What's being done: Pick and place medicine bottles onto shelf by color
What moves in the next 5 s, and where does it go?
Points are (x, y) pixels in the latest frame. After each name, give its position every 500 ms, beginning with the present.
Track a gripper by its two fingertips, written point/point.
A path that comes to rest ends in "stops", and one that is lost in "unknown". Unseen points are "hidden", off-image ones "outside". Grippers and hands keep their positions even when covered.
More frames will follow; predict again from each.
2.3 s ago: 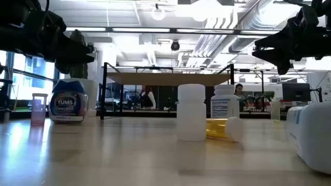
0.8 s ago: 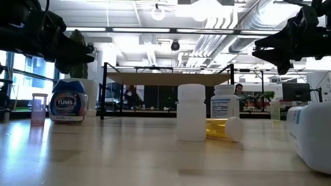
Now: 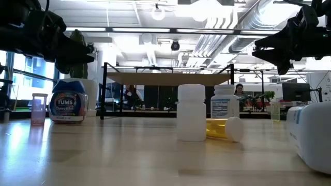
white bottle with blue label: (225, 105) (225, 105) (225, 105) (225, 105) (225, 105) (225, 105) (225, 105) (225, 105) (225, 105) (225, 105) (213, 83)
robot's right gripper: (254, 46)/(251, 55) (254, 46)/(251, 55) (254, 45)/(252, 55) (257, 39)/(251, 55) (261, 35)/(257, 48) (238, 41)/(240, 55) (220, 39)/(224, 54) (215, 66)/(222, 76) (215, 85)/(222, 89) (217, 94)/(222, 96) (207, 72)/(212, 77)

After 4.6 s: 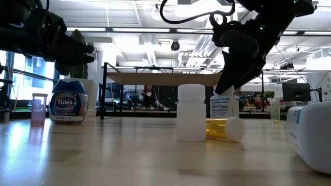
white bottle with blue label: (224, 105) (210, 78) (189, 44) (200, 44) (204, 61) (206, 67) stops
robot's left gripper: (95, 60)/(92, 52) (95, 60)/(92, 52) (95, 60)/(92, 52) (95, 60)/(92, 52) (95, 60)/(92, 52) (95, 60)/(91, 51) (95, 63)/(93, 53) (97, 35)/(94, 19) (89, 11)/outside (50, 9)/outside (10, 30)/outside
robot's right gripper: (217, 94)/(221, 95) (202, 63)/(207, 68) (185, 33)/(192, 38) (198, 38)/(204, 40) (201, 61)/(207, 61) (200, 63)/(207, 63) (200, 61)/(208, 62) (205, 41)/(214, 44) (213, 26)/(221, 30) (215, 26)/(224, 30) (215, 27)/(224, 31)

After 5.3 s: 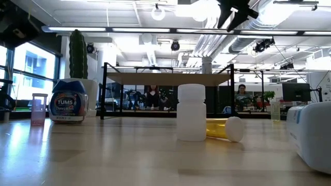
pink pill vial: hidden hidden hidden hidden hidden hidden hidden hidden hidden (46, 39) (83, 24)
robot's left gripper: outside outside outside outside outside outside outside outside (6, 69)/outside (52, 41)/(45, 35) (92, 18)/(89, 12)

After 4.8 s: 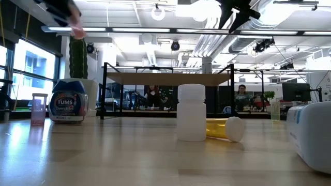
pink pill vial: (76, 22) (95, 28) (114, 34) (133, 39) (138, 59) (132, 69) stops
robot's left gripper: (78, 24)/(73, 17) (106, 16)/(104, 12) (124, 20)/(125, 19) (132, 39)/(134, 38) (136, 57)/(138, 56) (130, 67)/(132, 66) (128, 67)/(130, 66) (127, 67)/(130, 66) (127, 63)/(130, 61) (122, 49)/(124, 47) (126, 39)/(128, 34)
robot's right gripper: (219, 30)/(229, 33) (219, 30)/(229, 33) (219, 30)/(228, 33) (219, 30)/(228, 33) (219, 30)/(228, 33) (220, 30)/(228, 33) (220, 30)/(229, 33) (220, 30)/(228, 32) (219, 30)/(228, 33) (215, 25)/(222, 30) (210, 14)/(216, 23)

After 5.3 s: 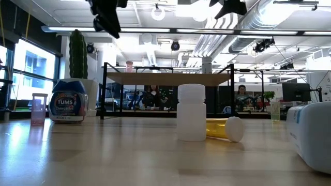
plain white bottle: (191, 113) (191, 113) (191, 113) (191, 113) (191, 113) (191, 113) (185, 89) (171, 50) (163, 38) (176, 52) (184, 62)
robot's left gripper: (117, 38)/(119, 32) (98, 22)/(95, 13) (84, 1)/outside outside outside (80, 3)/outside (79, 5)/outside (79, 5)/outside (83, 9)/outside (90, 14)/(86, 7) (91, 15)/(88, 8)
robot's right gripper: (209, 7)/(215, 18) (205, 0)/(210, 15) outside/(206, 13) (188, 12)/(183, 33) (187, 56)/(182, 69) (193, 99)/(188, 102) (197, 97)/(195, 101) (165, 28)/(167, 37) (163, 29)/(165, 33) (177, 50)/(179, 51) (185, 59)/(188, 60)

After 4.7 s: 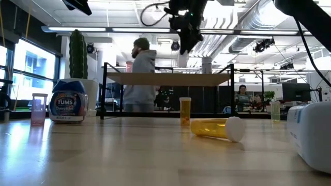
plain white bottle: (183, 58) (185, 65) (188, 71) stops
blue-capped Tums bottle: (68, 102) (68, 102) (68, 102) (68, 102) (68, 102) (68, 102) (68, 102) (68, 102) (68, 102) (73, 96) (99, 55)
robot's left gripper: (90, 15)/(87, 7) (93, 16)/(90, 10) (93, 17)/(92, 11) (92, 19)/(92, 8) (84, 27)/(82, 16) (74, 51)/(70, 44) (71, 73)/(65, 70) (77, 87)/(70, 86) (74, 95)/(69, 94) (79, 90)/(77, 88) (102, 52)/(103, 47)
robot's right gripper: (182, 55)/(185, 56) (186, 65)/(189, 66) (188, 68)/(190, 70) (187, 66)/(191, 68) (186, 55)/(190, 57) (187, 43)/(191, 47) (186, 43)/(191, 46) (186, 42)/(190, 46) (186, 42)/(190, 46) (186, 42)/(190, 46) (190, 40)/(195, 42)

